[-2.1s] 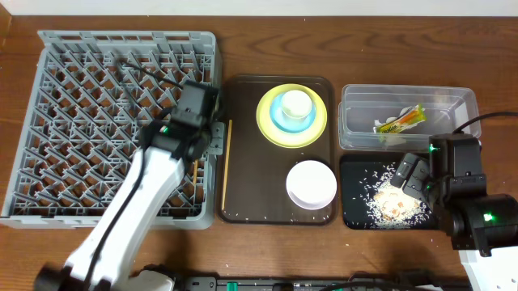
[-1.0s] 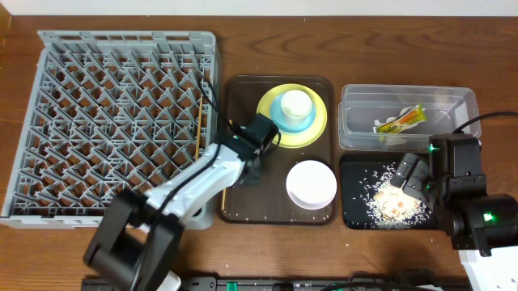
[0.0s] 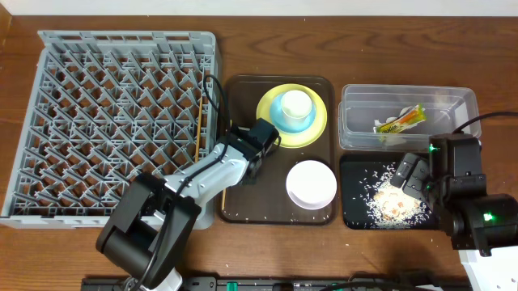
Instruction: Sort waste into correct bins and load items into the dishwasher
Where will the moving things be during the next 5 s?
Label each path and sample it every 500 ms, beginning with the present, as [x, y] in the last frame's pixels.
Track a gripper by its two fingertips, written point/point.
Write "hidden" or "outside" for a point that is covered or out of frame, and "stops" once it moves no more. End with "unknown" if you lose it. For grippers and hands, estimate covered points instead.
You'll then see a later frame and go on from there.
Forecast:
wooden chopstick: [227, 164] [231, 166] [239, 166] [246, 165] [231, 152] [199, 120] [194, 123] [195, 135] [196, 142] stops
left gripper: [224, 165]/[247, 168] [230, 165]/[247, 167] [237, 165]/[250, 167] [244, 165]/[250, 166] [229, 154]/[234, 155] [197, 127]/[202, 127] [185, 130]/[196, 132] [177, 141]/[196, 144] [170, 152]/[194, 157] [163, 164]/[191, 168] [160, 168]/[189, 173]

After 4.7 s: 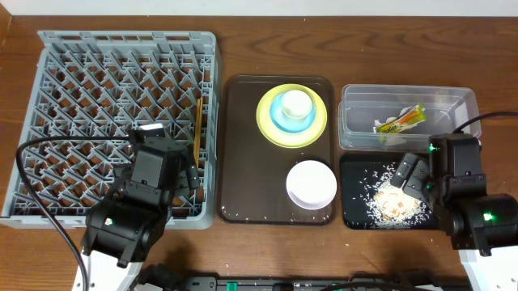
white bowl: [312, 184] [312, 184] [312, 184] [312, 184] [312, 184] [313, 186] [314, 187] [314, 188] [310, 196] [307, 201] [307, 199]
left gripper: [160, 168]/[189, 173] [160, 168]/[189, 173] [161, 162]/[190, 167] [95, 176]/[126, 171] [63, 182]/[94, 172] stops
right gripper: [397, 178]/[422, 188] [397, 178]/[422, 188] [385, 173]/[413, 182] [329, 192]/[349, 180] [290, 212]/[303, 190] [293, 213]/[304, 194] [296, 213]/[305, 199] [295, 211]/[302, 199] [291, 209]/[297, 199] [288, 213]/[295, 204] [290, 215]/[295, 209]

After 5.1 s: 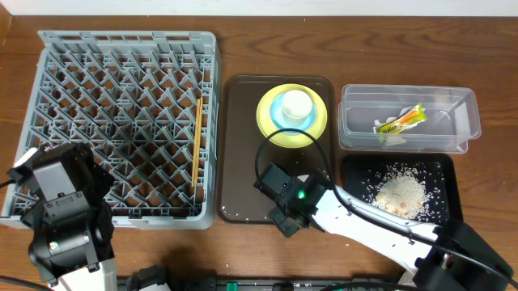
white bowl: [307, 199] [247, 159] [153, 128] [134, 160] [134, 185] [147, 184] [161, 183] [166, 184] stops
right gripper: [291, 215]/[295, 209] [241, 175]/[244, 170] [153, 141]/[156, 137] [138, 163]/[139, 159] [139, 182]/[139, 177] [162, 162]/[161, 155] [185, 141]/[182, 133] [223, 131]/[230, 112] [265, 129]/[277, 106] [281, 127]/[291, 109] [283, 123]/[291, 110]

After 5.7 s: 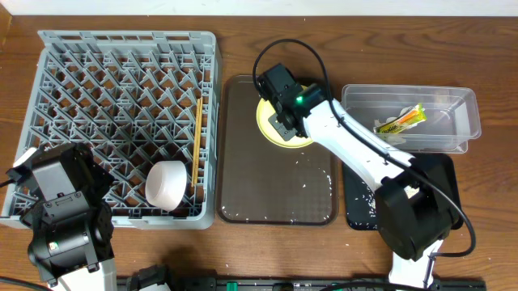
white cup: hidden [229, 81] [138, 119] [139, 141] [159, 133] [167, 133] [181, 133] [187, 133] stops
right gripper: [286, 119]/[290, 112] [229, 94]/[232, 88] [145, 127]/[147, 123] [146, 148]/[148, 143] [172, 145]/[175, 137] [189, 148]/[193, 133] [220, 133]/[230, 114] [249, 128]/[261, 107] [271, 129]/[284, 109] [278, 131]/[289, 112] [281, 133]/[291, 116]

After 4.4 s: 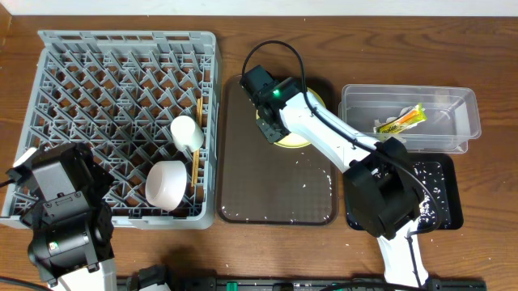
right gripper: [277, 131]/[289, 112] [281, 133]/[291, 116] [280, 132]/[289, 116] [284, 136]/[292, 121] [283, 133]/[291, 120] [285, 136]/[292, 124] [285, 136]/[292, 124] stops

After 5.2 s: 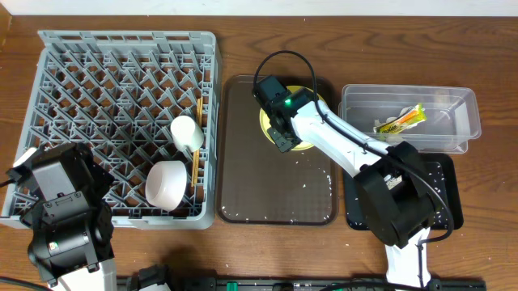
light blue bowl: hidden hidden [215, 11] [156, 37] [168, 69] [180, 73] [189, 84] [193, 88] stops
right gripper: [287, 135]/[291, 129] [258, 93]/[261, 87] [208, 22]/[210, 16] [158, 43]/[159, 38] [171, 71]/[172, 67] [188, 66]/[187, 60] [211, 59]/[207, 49] [243, 71]/[241, 55] [269, 112]/[273, 90] [268, 136]/[275, 117] [268, 150]/[277, 133]

